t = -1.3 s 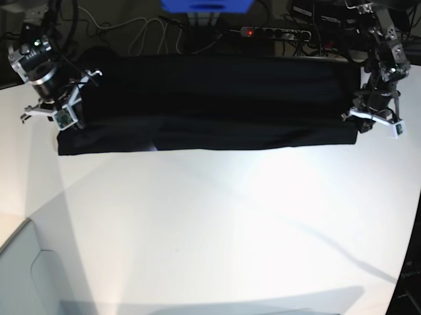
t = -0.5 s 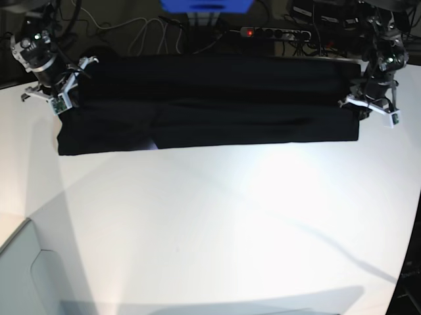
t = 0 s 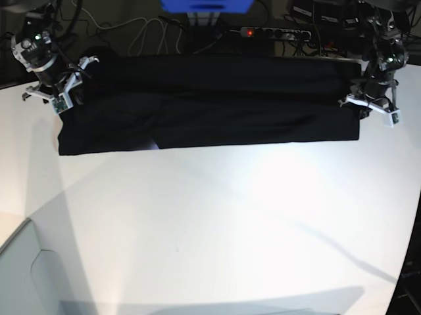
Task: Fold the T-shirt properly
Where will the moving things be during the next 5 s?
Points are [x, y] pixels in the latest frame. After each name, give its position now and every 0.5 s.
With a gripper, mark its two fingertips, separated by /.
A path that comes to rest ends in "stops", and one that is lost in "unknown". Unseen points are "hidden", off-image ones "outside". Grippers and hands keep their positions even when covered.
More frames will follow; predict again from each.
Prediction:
black T-shirt with sun print: [207, 102] [207, 102] [207, 102] [207, 102] [207, 102] [207, 102] [207, 102] [207, 102] [207, 102] [201, 102] [187, 103]
robot's left gripper: [369, 117]/[368, 118] [369, 117]/[368, 117] [388, 112]/[368, 124] [388, 111]/[368, 123] [388, 110]/[368, 121] [374, 98]/[353, 108] [367, 88]/[347, 98] [369, 85]/[349, 96] [358, 89]/[356, 90] [354, 98]/[352, 99] [294, 100]/[292, 100]
robot's right gripper: [74, 109]/[65, 113] [76, 109]/[63, 114] [62, 122]/[48, 126] [88, 103]/[75, 107] [74, 103]/[60, 107] [85, 108]/[71, 112] [85, 107]/[71, 111] [85, 107]/[71, 111] [85, 107]/[71, 111] [86, 108]/[73, 111] [84, 113]/[72, 116]

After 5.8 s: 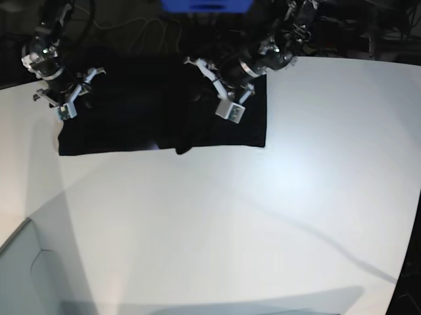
robot's left gripper: [199, 103]/[196, 102] [189, 102]/[187, 101] [185, 110]/[183, 109] [174, 112]/[171, 110] [175, 105]/[173, 104] [178, 111]/[165, 104] [251, 127]/[234, 122] [338, 123]/[326, 128] [339, 117]/[327, 122] [328, 101]/[316, 106] [284, 93]/[272, 96]
robot's right gripper: [84, 112]/[71, 116] [84, 112]/[71, 116] [83, 113]/[70, 116] [83, 114]/[69, 117] [82, 117]/[69, 120] [82, 117]/[69, 121] [72, 130]/[47, 135] [69, 120]/[45, 122] [73, 127]/[59, 128] [66, 130]/[63, 131] [77, 138]/[74, 139]

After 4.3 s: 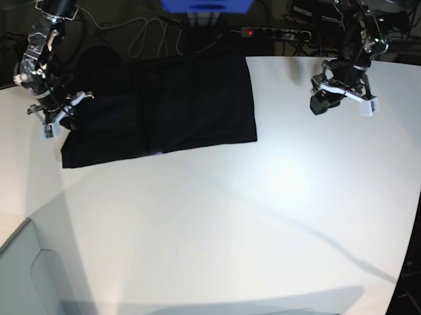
black T-shirt with sun print: [159, 106] [158, 106] [157, 105] [156, 105] [156, 107] [154, 108] [155, 107] [160, 106] [176, 105] [195, 104] [198, 105]
robot's left gripper: [336, 107]/[325, 113] [289, 95]/[277, 98] [284, 91]/[272, 95] [284, 91]/[273, 95] [285, 91]/[273, 95] [284, 91]/[272, 95] [284, 91]/[272, 95] [276, 89]/[264, 93] [260, 96]/[247, 98] stops
robot's right gripper: [70, 129]/[67, 129] [70, 139]/[67, 140] [75, 132]/[72, 133] [69, 127]/[44, 131] [72, 131]/[49, 133] [71, 132]/[67, 132] [69, 130]/[66, 130] [94, 134]/[91, 135] [145, 128]/[142, 130] [201, 113]/[199, 116] [221, 117]/[219, 120]

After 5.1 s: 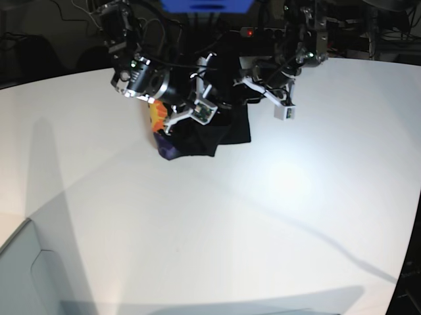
robot's left gripper: [259, 97]/[246, 100] [270, 94]/[257, 96] [285, 97]/[271, 100] [315, 96]/[301, 100] [320, 96]/[306, 100] [329, 97]/[315, 102] [340, 91]/[327, 96] [356, 89]/[343, 95] [354, 85]/[342, 90] [346, 85]/[335, 91] [360, 79]/[349, 86]
robot's right gripper: [223, 117]/[221, 120] [236, 118]/[231, 124] [236, 109]/[219, 134] [202, 130]/[181, 153] [179, 137]/[178, 138] [218, 95]/[217, 96] [211, 123]/[211, 124] [236, 94]/[235, 95] [239, 105]/[239, 106] [228, 131]/[227, 132] [245, 110]/[245, 111]

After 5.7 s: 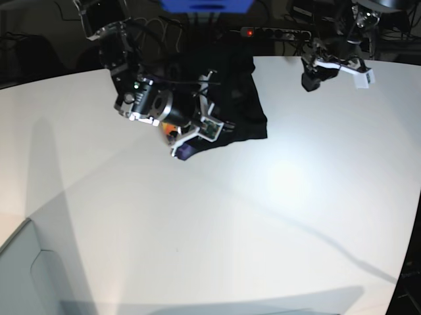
black T-shirt with sun print: [205, 102] [205, 102] [205, 102] [205, 102] [201, 105] [193, 112] [174, 125] [157, 123] [158, 133] stops
robot's left gripper: [332, 76]/[316, 87] [275, 93]/[254, 101] [269, 84]/[250, 93] [261, 79]/[247, 86] [255, 85]/[253, 85] [233, 115]/[230, 114] [221, 162]/[219, 161] [179, 170]/[179, 167] [168, 184]/[168, 172] [184, 231]/[175, 207] [347, 224]/[322, 217]
robot's right gripper: [227, 137]/[226, 138] [166, 160]/[165, 161] [158, 156]/[157, 157] [158, 154]/[157, 155] [134, 160]/[133, 161] [72, 157]/[71, 158] [13, 122]/[12, 122] [13, 98]/[12, 98] [20, 89]/[19, 89] [29, 103]/[28, 103] [83, 129]/[82, 130]

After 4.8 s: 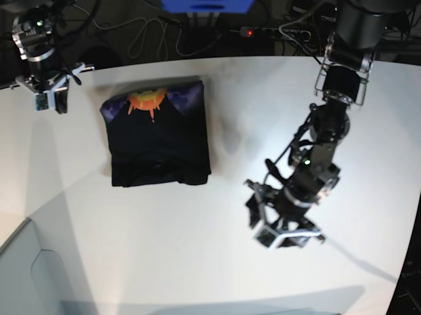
robot's left gripper: [280, 250]/[259, 234] [396, 160]/[373, 162] [407, 120]/[387, 126] [405, 120]/[386, 127] [404, 117]/[385, 123] [396, 90]/[379, 99] [412, 55]/[397, 66] [410, 32]/[397, 45] [389, 33]/[389, 33] outside outside
robot's right gripper: [55, 115]/[54, 115] [107, 140]/[106, 140] [114, 119]/[113, 120] [116, 128]/[115, 128] [128, 135]/[127, 136] [153, 169]/[152, 170] [156, 192]/[155, 193] [102, 208]/[101, 208] [69, 110]/[68, 110] [83, 46]/[82, 46] [111, 16]/[110, 16]

